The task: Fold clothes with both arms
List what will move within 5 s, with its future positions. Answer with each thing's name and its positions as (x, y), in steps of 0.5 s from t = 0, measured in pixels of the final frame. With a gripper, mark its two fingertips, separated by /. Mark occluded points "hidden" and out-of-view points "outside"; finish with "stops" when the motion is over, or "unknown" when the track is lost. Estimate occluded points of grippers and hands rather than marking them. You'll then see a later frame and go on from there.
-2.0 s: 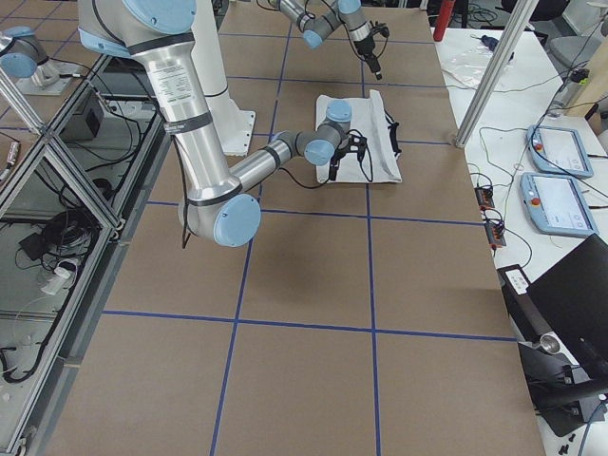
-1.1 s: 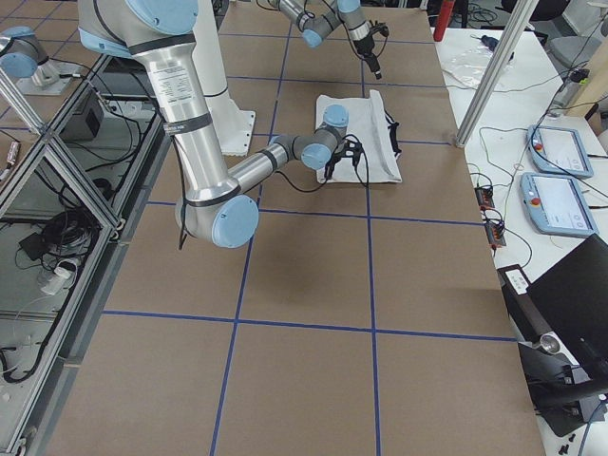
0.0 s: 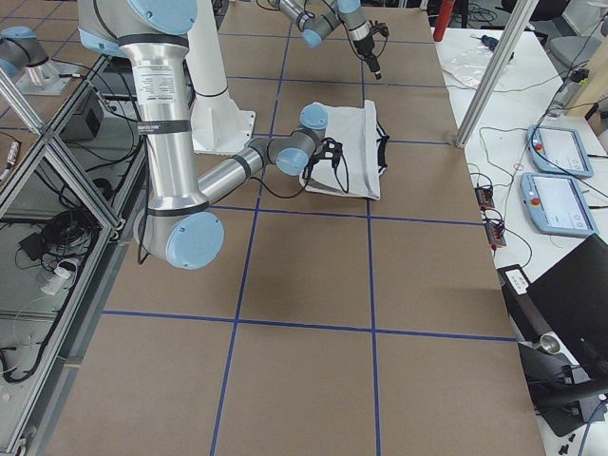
light grey T-shirt with black trim: (345, 150) (315, 161) (298, 166) (294, 167) (294, 167) (294, 167) (294, 167) (295, 167) (300, 164) (321, 152) (335, 145)
robot's left gripper: (374, 72)/(379, 79) (374, 72)/(379, 79) (374, 72)/(379, 78) (359, 77)/(363, 83) (312, 101)/(318, 108) (292, 115)/(298, 123) (295, 117)/(299, 123) (298, 120)/(299, 121) (315, 113)/(315, 114) (347, 109)/(347, 109) (374, 105)/(374, 105)
robot's right gripper: (299, 177)/(299, 178) (257, 176)/(257, 176) (229, 172)/(229, 174) (253, 143)/(252, 163) (291, 137)/(288, 160) (305, 135)/(302, 159) stops

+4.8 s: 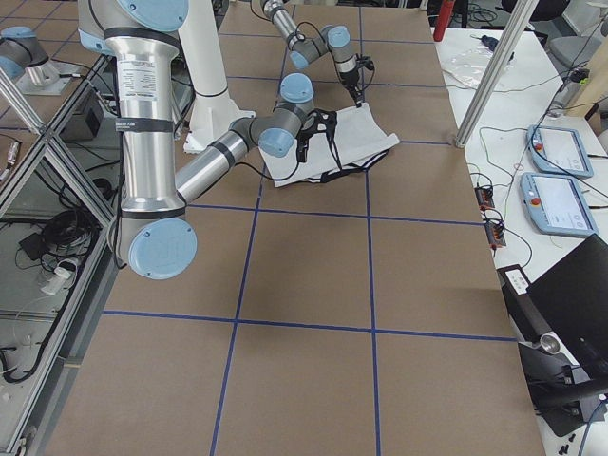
light grey T-shirt with black trim: (332, 145) (339, 144) (346, 142) stops
robot's left gripper: (363, 107)/(363, 107) (386, 110)/(386, 110) (400, 114)/(400, 115) (400, 104)/(404, 110) (382, 89)/(386, 95) (363, 69)/(365, 75) (356, 63)/(357, 69) stops
robot's right gripper: (307, 136)/(304, 160) (308, 138)/(304, 161) (308, 138)/(304, 161) (311, 139)/(308, 162) (319, 144)/(316, 166) (321, 136)/(321, 153) (315, 141)/(315, 155) (305, 150)/(307, 162) (301, 153)/(304, 165) (301, 157)/(304, 168) (301, 163)/(304, 175)

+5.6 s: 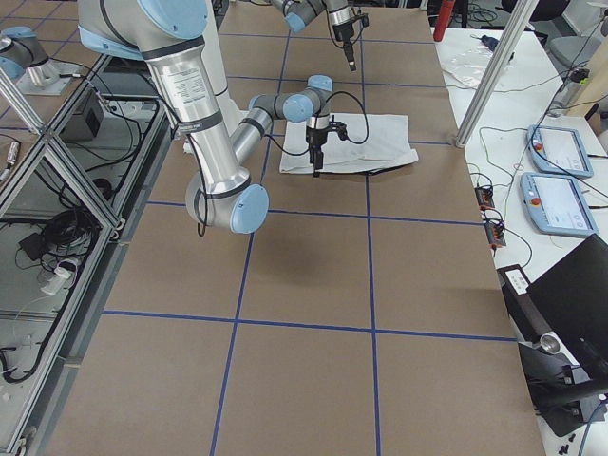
robot's right gripper: (311, 166)/(315, 178) (331, 152)/(336, 164) (335, 157)/(340, 168) (337, 161)/(341, 173) (343, 170)/(348, 182) (350, 169)/(356, 182) (362, 148)/(370, 161) (368, 153)/(377, 165) (365, 155)/(374, 168) (365, 159)/(374, 170) (371, 162)/(380, 173)

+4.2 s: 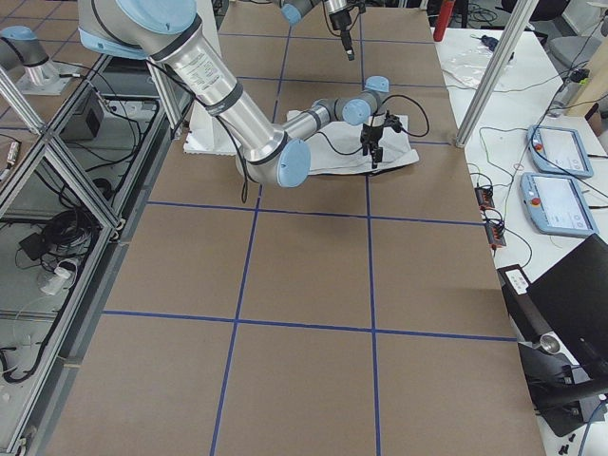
robot's left gripper: (352, 57)/(352, 61) (352, 57)/(352, 61) (352, 57)/(352, 61) (352, 57)/(352, 60) (347, 58)/(347, 60) (314, 80)/(317, 82) (296, 101)/(301, 106) (295, 104)/(300, 111) (291, 108)/(296, 116) (291, 110)/(295, 118) (291, 113)/(295, 119)
robot's right gripper: (364, 156)/(373, 168) (366, 160)/(376, 172) (373, 164)/(384, 176) (381, 171)/(391, 184) (382, 154)/(392, 169) (356, 145)/(363, 163) (336, 142)/(342, 161) (332, 140)/(336, 159) stops

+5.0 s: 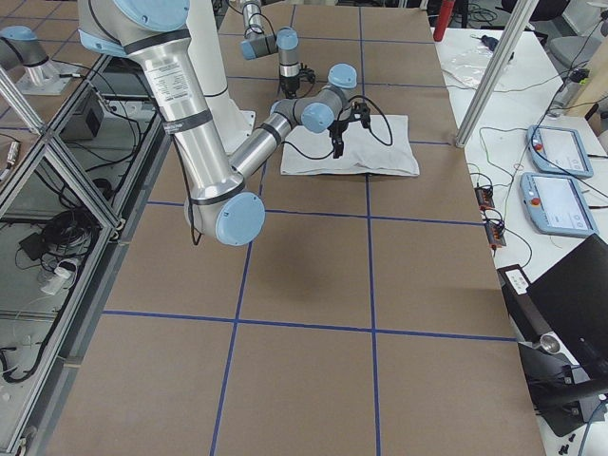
robot's right gripper: (331, 138)/(335, 157) (331, 138)/(335, 157) (332, 138)/(335, 157) (327, 137)/(327, 156) (311, 136)/(304, 152) (297, 140)/(286, 155) (293, 147)/(279, 160) (293, 153)/(279, 165) stops

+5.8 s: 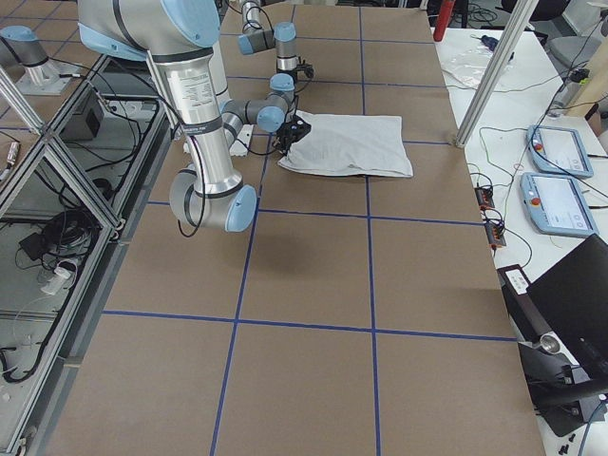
light grey T-shirt with black trim: (345, 144) (330, 138) (316, 131) (318, 130) (324, 131) (331, 132) (337, 132) (339, 132) (336, 133) stops
robot's left gripper: (291, 114)/(291, 114) (282, 107)/(282, 107) (257, 90)/(258, 90) (259, 85)/(259, 86) (293, 88)/(293, 88) (313, 87)/(313, 87) (333, 87)/(336, 90) (357, 73)/(368, 80) (364, 62)/(371, 69) (381, 21)/(382, 31) outside/(373, 1)
robot's right gripper: (287, 154)/(285, 156) (285, 145)/(283, 146) (267, 128)/(266, 130) (268, 119)/(266, 120) (302, 119)/(300, 121) (326, 119)/(325, 121) (348, 116)/(344, 122) (369, 107)/(357, 124) (380, 114)/(371, 132) (403, 156)/(399, 175) (399, 214)/(404, 238)

